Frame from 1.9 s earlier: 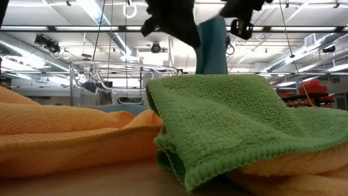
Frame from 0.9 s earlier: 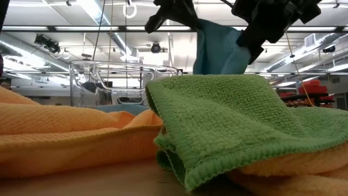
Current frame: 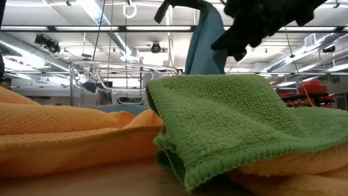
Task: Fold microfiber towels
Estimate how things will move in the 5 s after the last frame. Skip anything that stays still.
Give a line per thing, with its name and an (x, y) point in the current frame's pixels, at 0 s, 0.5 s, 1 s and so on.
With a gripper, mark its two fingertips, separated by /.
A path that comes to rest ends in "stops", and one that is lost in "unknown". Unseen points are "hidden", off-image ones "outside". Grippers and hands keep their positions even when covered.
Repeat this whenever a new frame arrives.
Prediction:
blue microfiber towel: (207, 63) (203, 61) (201, 61) (207, 60) (209, 50) (214, 38) (225, 52) (232, 51) (254, 34) (256, 21) (261, 35)
robot's left gripper: (204, 8)/(205, 8) (197, 2)/(198, 1) (192, 3)/(193, 2) outside outside outside outside outside outside outside outside
robot's right gripper: (212, 52)/(210, 58) (219, 75)/(214, 82) (223, 75)/(217, 82) (229, 84)/(228, 85) (234, 26)/(234, 26) (244, 1)/(244, 1) (265, 17)/(265, 17) (276, 11)/(276, 12) outside outside outside

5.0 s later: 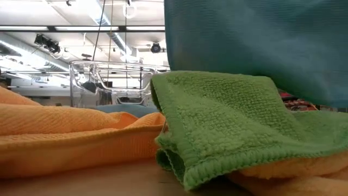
blue microfiber towel: (261, 35) (266, 39) (277, 49) (277, 66) (273, 80) (268, 88) (266, 92) (266, 97) (266, 101) stops
robot's left gripper: outside outside outside (195, 16)/(195, 16) (190, 46)/(190, 45) (184, 57)/(185, 57) (185, 58)/(186, 57) (185, 61)/(186, 61) (191, 63)/(192, 62) (197, 57)/(198, 56) (197, 57)/(197, 57)
robot's right gripper: outside outside outside outside outside (319, 58)/(318, 58) (315, 60)/(314, 61) (303, 72)/(302, 73) (304, 77)/(304, 77) (293, 78)/(293, 79) (302, 79)/(301, 80)

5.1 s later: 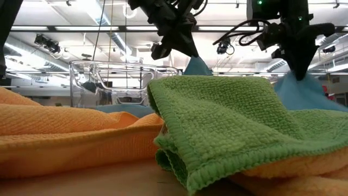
blue microfiber towel: (266, 102) (228, 101) hidden hidden hidden hidden hidden hidden hidden hidden hidden
robot's left gripper: (197, 58)/(198, 57) (201, 54)/(202, 54) (208, 50)/(209, 49) (191, 56)/(193, 52) (164, 38)/(164, 38) (143, 35)/(143, 34) (131, 26)/(131, 26) (123, 23)/(123, 23) (123, 19)/(123, 19) stops
robot's right gripper: (301, 80)/(299, 80) (283, 55)/(278, 63) (264, 33)/(270, 45) (249, 38)/(258, 54) (217, 33)/(222, 44) (175, 52)/(183, 62) (154, 90)/(171, 88) (167, 112)/(181, 106) (169, 118)/(178, 114) (178, 124)/(181, 123) (179, 114)/(182, 113)

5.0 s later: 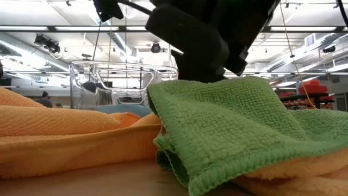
robot's right gripper: (179, 114)/(182, 113) (178, 117)/(185, 114) (181, 117)/(183, 116) (181, 105)/(183, 105) (181, 91)/(185, 92) (177, 109)/(187, 109) (185, 120)/(189, 120) (180, 119)/(183, 119) (181, 99)/(184, 100) (183, 94)/(188, 96) (171, 99)/(183, 102)

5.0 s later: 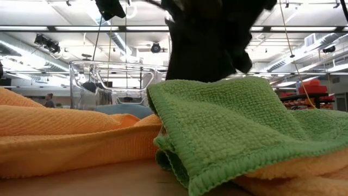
blue microfiber towel: hidden hidden hidden hidden hidden hidden hidden hidden hidden (217, 108) (243, 101)
robot's right gripper: (171, 99)/(183, 102) (170, 108)/(178, 110) (173, 104)/(176, 105) (191, 63)/(194, 65) (197, 49)/(201, 53) (170, 99)/(185, 103) (177, 112)/(185, 113) (178, 117)/(185, 118) (181, 104)/(181, 104) (206, 69)/(206, 69) (261, 61)/(262, 61)

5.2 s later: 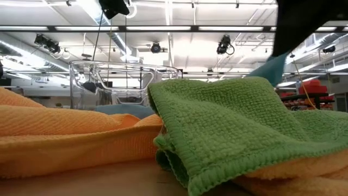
blue microfiber towel: (253, 98) (280, 84) (287, 76) (304, 86) (309, 96) (310, 105) (308, 111) (304, 117) stops
robot's left gripper: (129, 14)/(129, 14) (137, 8)/(136, 7) (168, 23)/(168, 20) (202, 41)/(203, 38) (227, 20)/(227, 18) (224, 49)/(225, 49) (226, 46)/(226, 45) (226, 46)/(226, 45) (223, 35)/(224, 34) (220, 29)/(220, 29) (203, 15)/(203, 14)
robot's right gripper: (281, 57)/(282, 57) (318, 30)/(319, 30) (296, 0)/(296, 1) outside outside outside outside outside outside (291, 48)/(299, 59) (250, 68)/(255, 77)

